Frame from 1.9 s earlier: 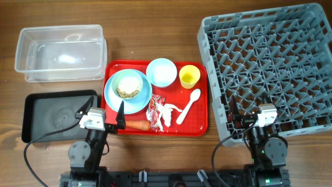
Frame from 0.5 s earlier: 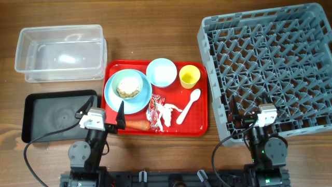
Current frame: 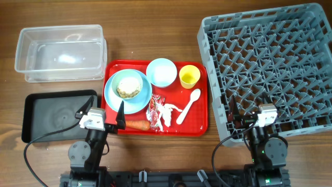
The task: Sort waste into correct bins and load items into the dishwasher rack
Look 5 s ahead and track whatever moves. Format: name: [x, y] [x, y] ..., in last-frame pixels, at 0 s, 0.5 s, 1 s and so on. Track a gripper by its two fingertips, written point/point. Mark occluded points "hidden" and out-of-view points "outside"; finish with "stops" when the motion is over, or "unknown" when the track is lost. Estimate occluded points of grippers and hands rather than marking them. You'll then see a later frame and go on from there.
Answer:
crumpled white napkin: [167, 114] [167, 114] [167, 114] [167, 114] [167, 114] hidden hidden [72, 57] [72, 57] [72, 57] hidden
robot's left gripper: [94, 97]/[122, 102] [94, 99]/[121, 102] [103, 94]/[128, 92] [131, 88]/[155, 87] [161, 111]/[174, 114] [165, 114]/[165, 114] [82, 47]/[82, 47] [82, 56]/[100, 48] [146, 105]/[166, 109] [149, 115]/[164, 119] [154, 104]/[154, 104]

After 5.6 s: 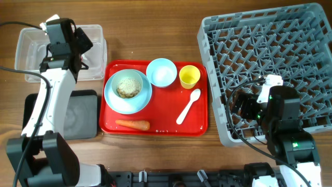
green bowl: [127, 84] hidden [129, 91] [90, 100] [82, 95] [81, 94] [81, 94] [87, 93] [103, 92] [155, 101] [167, 108]
rice and food scraps: [128, 88] hidden [128, 96] [89, 104] [81, 112] stops
robot's left gripper: [65, 46]/[82, 35] [132, 83]/[148, 82] [139, 90]/[139, 90] [103, 88]/[103, 88] [80, 89]/[80, 89] [80, 88]/[80, 88] [80, 88]/[80, 88] [78, 88]/[78, 88] [104, 86]/[104, 86] [171, 105]/[172, 105] [166, 102]/[176, 105]
robot's right gripper: [234, 93]/[261, 96] [234, 93]/[261, 96] [234, 93]/[261, 96] [234, 93]/[261, 96] [234, 93]/[261, 97] [234, 93]/[261, 97] [234, 93]/[261, 97] [234, 94]/[260, 98] [233, 95]/[260, 98] [234, 94]/[260, 99] [224, 89]/[248, 91]

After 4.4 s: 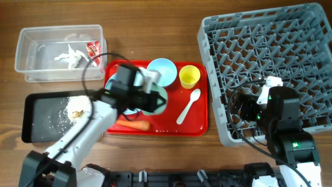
green bowl: [153, 100] [166, 107] [169, 110] stops
yellow cup: [189, 76] [189, 76] [189, 76] [189, 76] [191, 79] [184, 63] [185, 61] [186, 60] [187, 60] [186, 63] [185, 71]
robot's left gripper: [166, 102]/[166, 102] [173, 106]/[182, 109] [125, 88]/[141, 86] [175, 67]/[188, 68] [185, 78]/[185, 78] [172, 61]/[172, 61] stops
robot's right gripper: [234, 94]/[260, 99] [228, 90]/[253, 93] [205, 91]/[228, 89] [245, 94]/[272, 106] [246, 97]/[273, 109] [229, 78]/[253, 85] [202, 79]/[208, 65] [194, 81]/[197, 62] [193, 73]/[201, 57] [193, 75]/[200, 57] [194, 85]/[195, 64]

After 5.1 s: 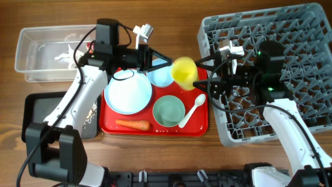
green bowl: [169, 111] [166, 114] [165, 115] stops
yellow cup: [185, 73] [184, 89] [179, 93] [177, 94] [184, 94] [190, 89] [190, 85] [190, 77] [193, 77] [189, 74] [187, 91]
robot's left gripper: [173, 62]/[173, 62] [177, 62]/[177, 62] [169, 77]/[178, 77] [164, 84]/[173, 85] [172, 92]/[175, 93] [187, 97]/[189, 98] [189, 94]/[189, 94] [188, 83]/[193, 84] [188, 81]/[196, 80] [194, 82]/[194, 82] [189, 84]/[189, 84]
robot's right gripper: [194, 84]/[195, 64] [193, 81]/[197, 63] [214, 80]/[236, 78] [225, 84]/[250, 85] stops

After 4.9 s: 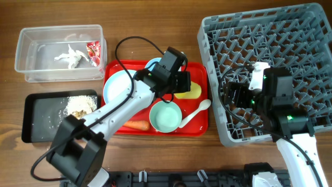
yellow cup: [188, 90] [186, 94] [186, 87] [188, 79] [187, 75] [186, 73] [186, 72] [183, 77] [183, 72] [187, 76] [191, 80]
robot's left gripper: [189, 84]/[189, 84] [178, 89]/[185, 89] [185, 87]/[190, 87] [191, 82]/[195, 82] [183, 85]/[192, 83] [184, 81]/[195, 75] [189, 79]/[194, 76] [194, 74]/[194, 74] [188, 70]/[188, 70] [185, 81]/[185, 81] [185, 83]/[185, 83]
robot's right gripper: [225, 87]/[250, 88] [225, 87]/[250, 88] [225, 87]/[250, 88] [225, 87]/[250, 88] [225, 87]/[250, 88] [224, 87]/[250, 89] [225, 88]/[250, 89] [224, 88]/[250, 89] [211, 80]/[233, 74] [197, 92]/[206, 71] [198, 100]/[199, 73]

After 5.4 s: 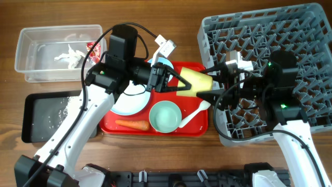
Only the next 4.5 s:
yellow cup: [195, 83] [199, 73] [287, 78] [294, 96] hidden [296, 98] stops
light blue bowl: [158, 71] [158, 71] [158, 71] [158, 71] [158, 71] [158, 71] [160, 73] [184, 63] [272, 18] hidden
robot's left gripper: [191, 87]/[191, 87] [181, 79]/[188, 80] [143, 82]/[155, 82] [141, 83]/[155, 82] [124, 86]/[138, 82] [100, 93]/[121, 80] stops
robot's right gripper: [198, 94]/[199, 75] [200, 80]/[208, 70] [287, 74]/[305, 84] [295, 85]/[317, 105] [238, 61]/[261, 68] [166, 72]/[183, 70] [173, 74]/[175, 74] [184, 65]/[185, 65] [328, 26]/[328, 26] [331, 50]/[331, 50]

